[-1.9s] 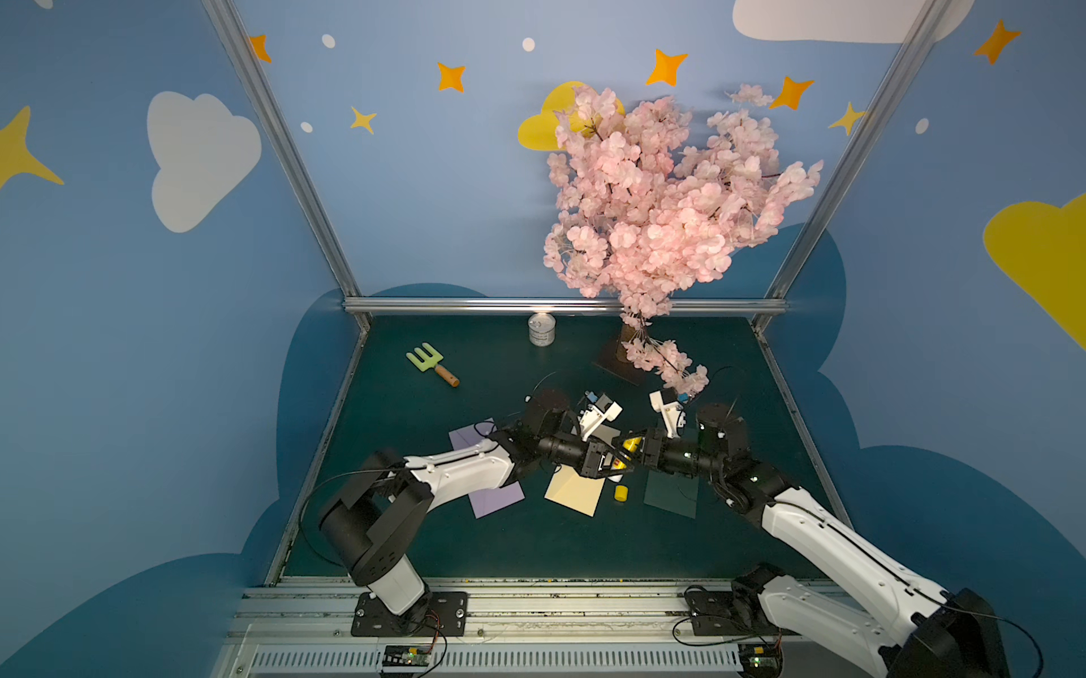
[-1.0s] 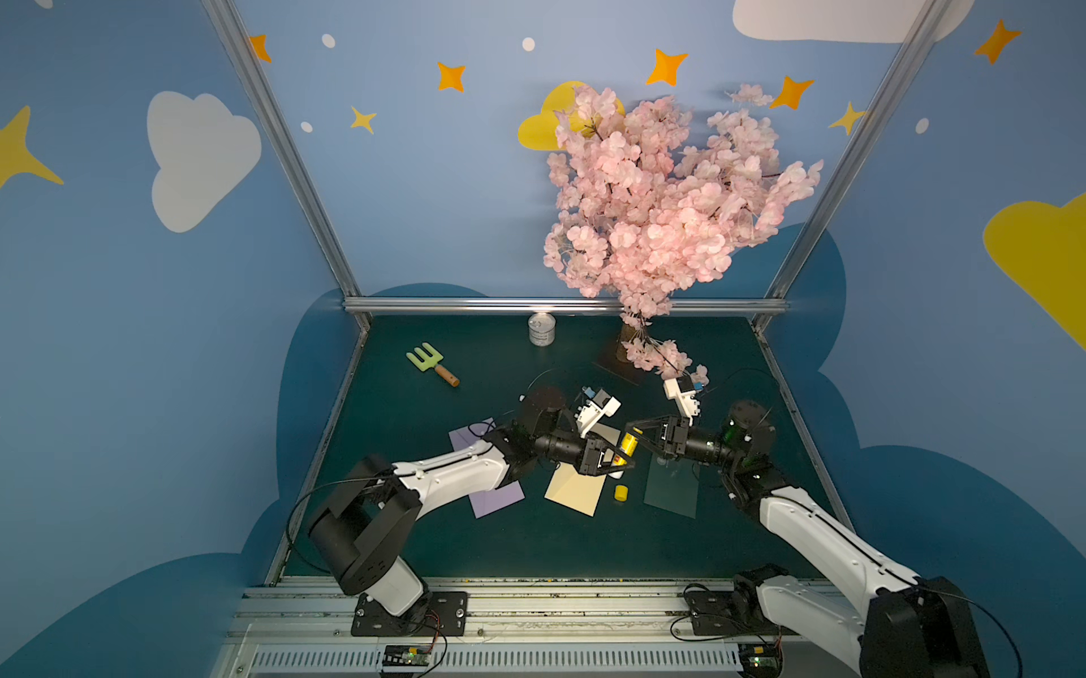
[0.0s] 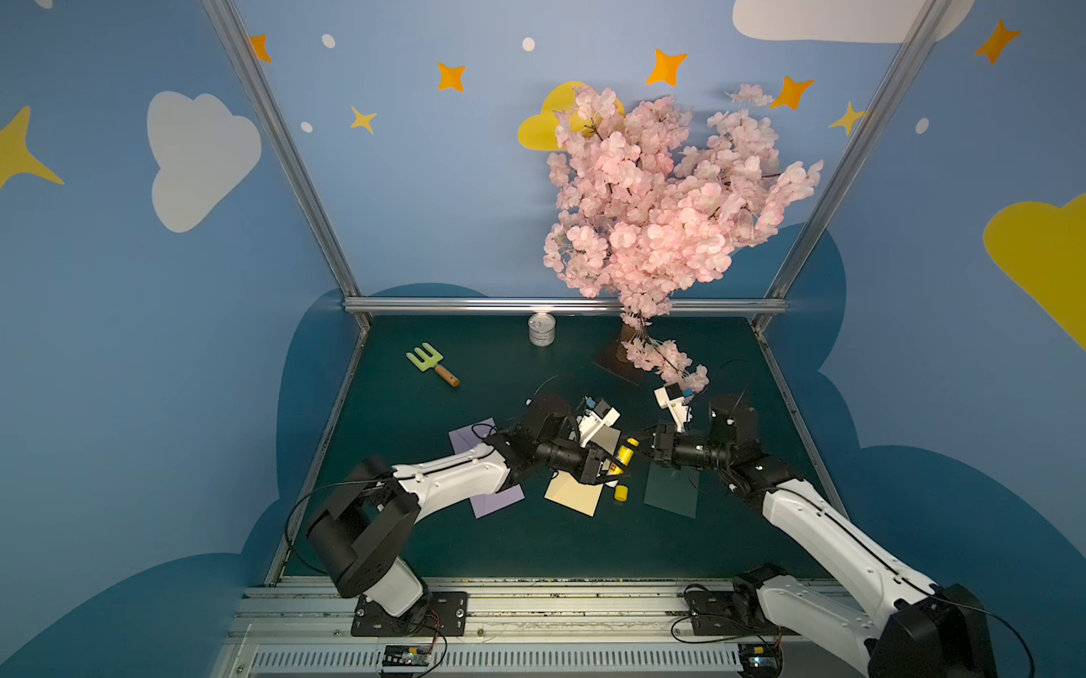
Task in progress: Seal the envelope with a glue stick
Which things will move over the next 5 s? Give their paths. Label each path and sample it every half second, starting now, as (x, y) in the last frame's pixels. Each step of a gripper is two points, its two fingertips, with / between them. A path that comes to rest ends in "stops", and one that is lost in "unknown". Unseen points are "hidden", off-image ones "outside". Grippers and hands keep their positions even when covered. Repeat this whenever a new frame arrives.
yellow glue stick: (621, 461) (621, 461) (621, 461) (624, 460) (626, 457) (621, 455) (616, 454) (611, 453) (613, 453) (612, 449) (608, 442)
right gripper: (628, 436)/(628, 446) (625, 433)/(626, 443) (622, 432)/(625, 441) (626, 429)/(629, 438) (630, 424)/(633, 434) (625, 423)/(628, 432) (620, 424)/(624, 434) (616, 425)/(619, 436) (616, 423)/(619, 432) (618, 420)/(621, 427) (621, 415)/(623, 422)

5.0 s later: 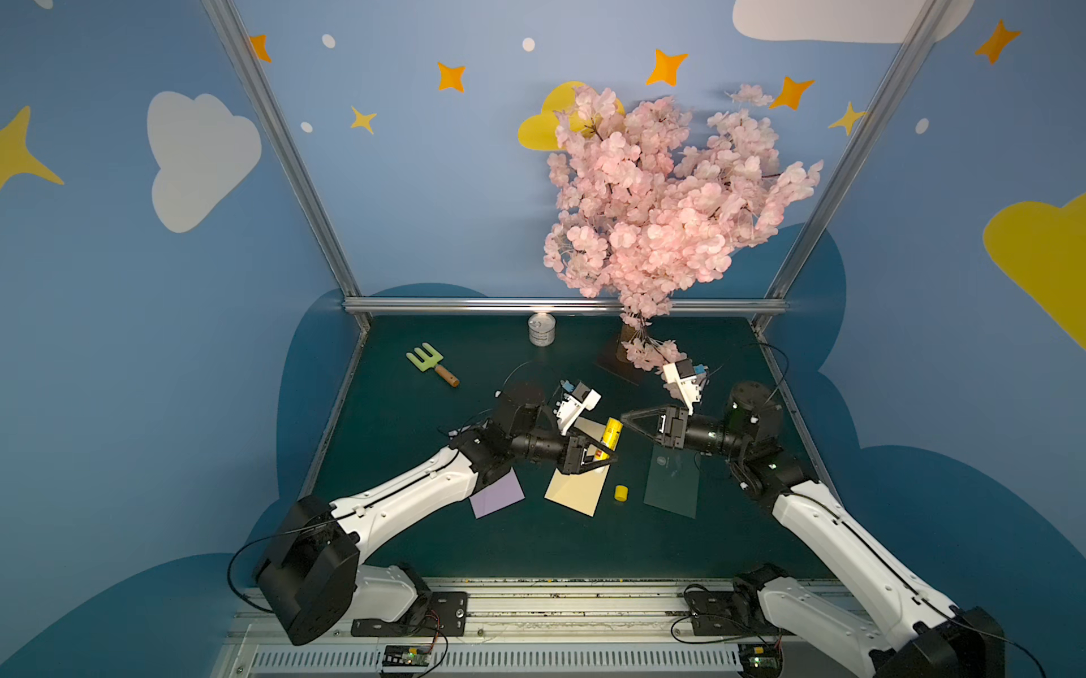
yellow glue stick: (608, 442) (606, 451) (608, 454) (611, 461) (606, 458) (596, 452) (599, 457) (605, 464) (606, 464) (596, 452) (595, 451)
left gripper: (616, 456)/(609, 463) (611, 459)/(604, 470) (613, 463)/(606, 473) (618, 472)/(614, 480) (616, 472)/(611, 479) (608, 468)/(602, 474) (608, 470)/(601, 477) (612, 478)/(605, 484) (614, 478)/(608, 484) (606, 464)/(600, 471) (606, 464)/(599, 471)
right gripper: (621, 415)/(623, 422) (614, 425)/(618, 434) (611, 425)/(614, 434) (613, 427)/(616, 437) (612, 423)/(614, 432) (602, 422)/(605, 430) (595, 429)/(598, 437) (600, 432)/(604, 441) (608, 431)/(611, 441) (600, 424)/(604, 433) (596, 425)/(599, 433)

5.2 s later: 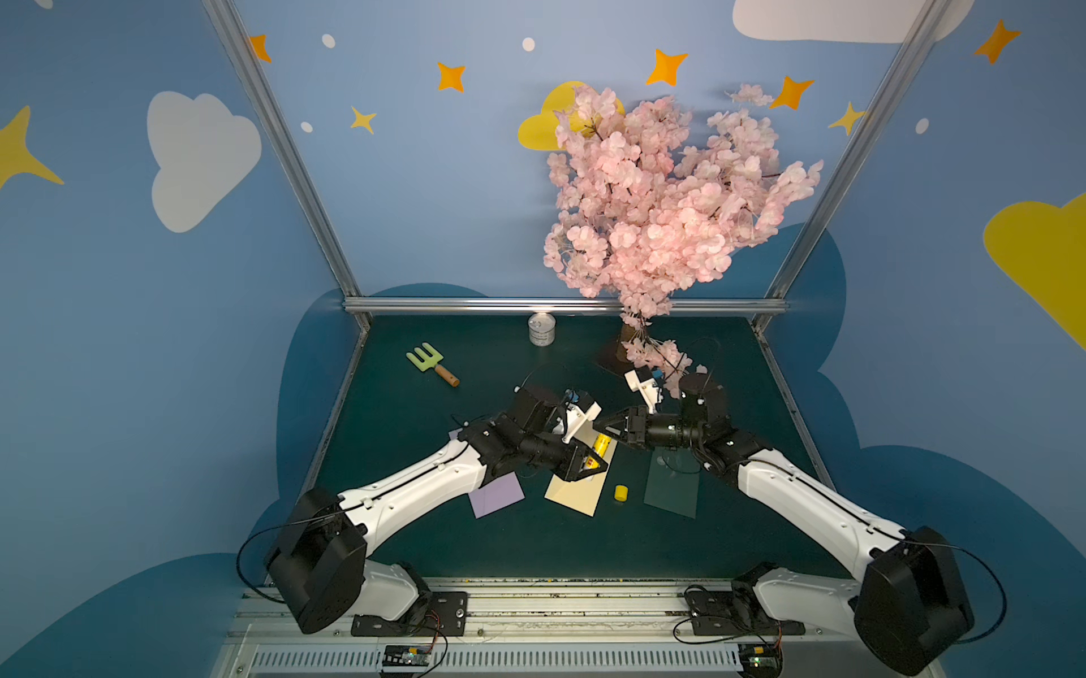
yellow glue stick: (597, 453) (604, 464) (608, 473) (598, 452) (593, 451) (594, 450) (595, 449) (594, 447) (606, 450) (627, 458) (649, 466)
left gripper: (608, 466)/(601, 473) (614, 479)/(608, 484) (615, 486)/(608, 493) (608, 466)/(603, 473) (601, 463)/(594, 470) (603, 464)/(597, 470) (606, 464)/(601, 471) (606, 463)/(602, 470) (606, 470)/(601, 478) (606, 484)/(600, 494) (606, 498)/(598, 509)
right gripper: (596, 425)/(599, 434) (601, 431)/(605, 440) (607, 435)/(612, 445) (606, 426)/(609, 435) (595, 424)/(598, 432) (597, 423)/(601, 430) (600, 423)/(603, 430) (592, 429)/(596, 437) (601, 435)/(605, 445) (624, 442)/(628, 453) (647, 448)/(651, 461)

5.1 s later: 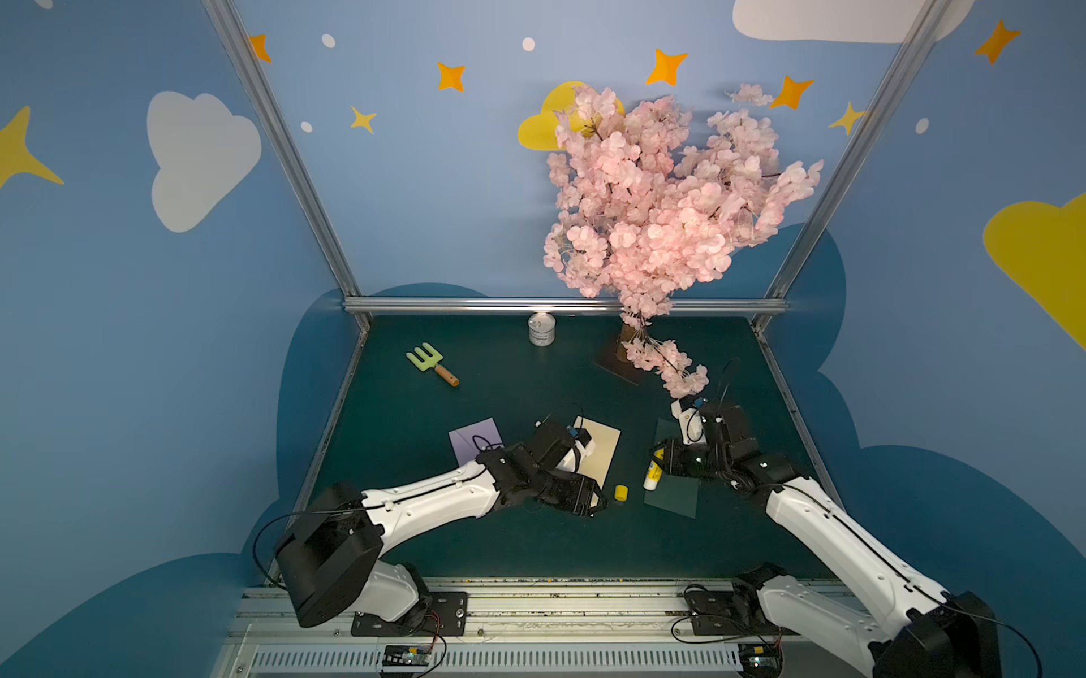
yellow glue stick: (655, 468) (646, 463) (638, 459) (636, 454) (639, 454) (637, 458) (636, 460) (635, 462) (634, 466) (632, 479) (630, 497)
yellow glue cap: (621, 493) hidden hidden hidden (630, 476) (629, 476) (627, 475) (627, 475) (625, 478) (624, 493) (623, 515)
left gripper: (606, 502)/(597, 514) (617, 499)/(608, 510) (628, 496)/(617, 506) (630, 488)/(618, 493) (635, 480)/(623, 481) (636, 478)/(624, 477) (634, 478)/(622, 476) (633, 478)/(621, 476) (632, 480)/(620, 478) (630, 486)/(617, 487) (628, 493)/(614, 498)
right gripper: (653, 449)/(657, 463) (645, 446)/(651, 458) (638, 442)/(645, 454) (634, 442)/(643, 452) (637, 444)/(646, 454) (636, 446)/(645, 457) (636, 448)/(644, 458) (635, 450)/(644, 460) (634, 454)/(642, 464) (631, 467)/(638, 478) (628, 486)/(633, 498)

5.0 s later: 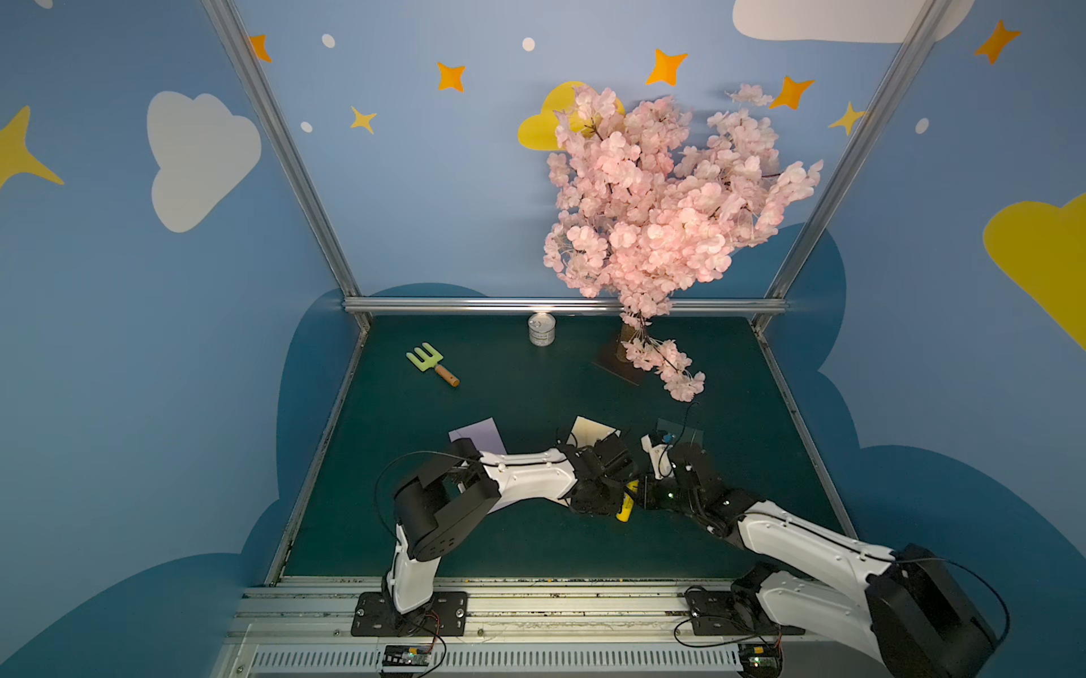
yellow glue stick: (630, 497) (644, 498) (646, 481) (638, 490) (648, 481) (646, 477) (644, 474) (655, 471) (684, 470) (712, 470) (716, 475)
yellow glue cap: (623, 515) (635, 514) (640, 493) (633, 500) (641, 493) (639, 490) (637, 487) (648, 484) (679, 484) (709, 483) (716, 489)
left gripper: (628, 493)/(614, 498) (611, 490)/(602, 503) (592, 490)/(585, 505) (582, 493)/(577, 510) (582, 492)/(577, 507) (579, 489)/(574, 505) (575, 486)/(570, 503) (566, 482)/(560, 499) (546, 474)/(541, 491) (526, 467)/(521, 484) (511, 449)/(508, 464)
right gripper: (628, 486)/(633, 498) (639, 491)/(646, 504) (640, 478)/(652, 488) (631, 488)/(645, 495) (641, 478)/(653, 486) (639, 474)/(651, 483) (637, 470)/(649, 479) (648, 466)/(660, 474) (677, 461)/(690, 467) (706, 456)/(719, 460) (709, 457)/(724, 461)

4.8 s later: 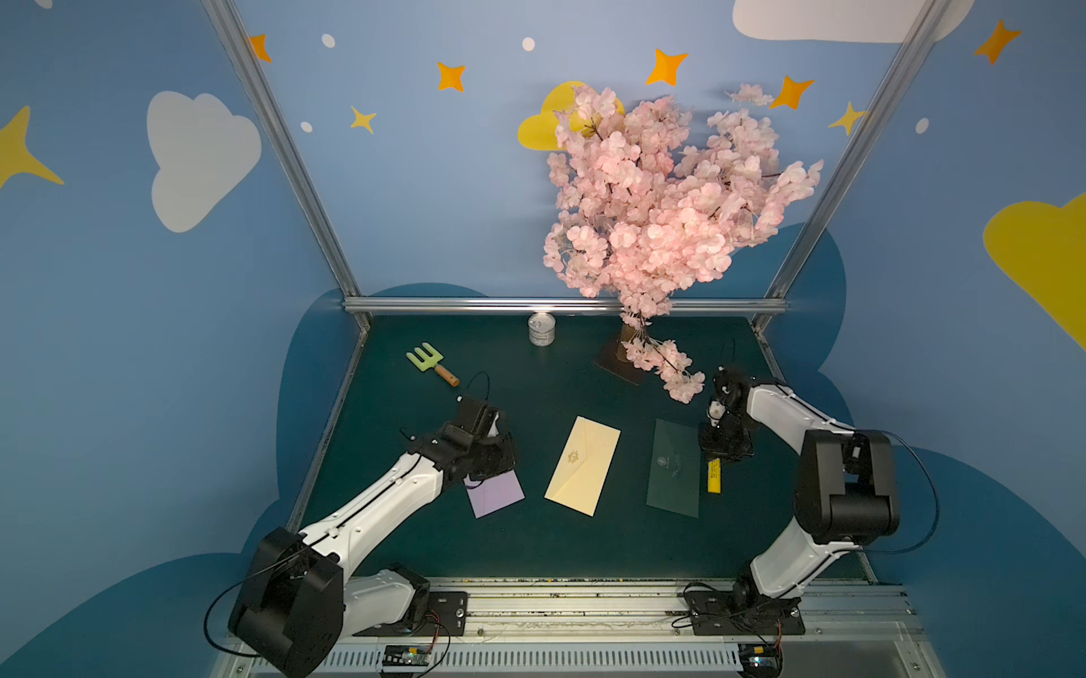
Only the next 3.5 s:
left gripper: (514, 453)/(511, 468) (507, 444)/(503, 459) (501, 436)/(499, 451) (489, 419)/(486, 435) (465, 408)/(464, 424) (449, 425)/(454, 446) (459, 425)/(462, 445) (458, 417)/(462, 436)
right gripper: (708, 456)/(721, 459) (711, 460)/(728, 463) (710, 458)/(728, 463) (714, 436)/(724, 446) (724, 412)/(721, 429) (724, 421)/(718, 440) (711, 418)/(707, 437) (701, 417)/(697, 436)

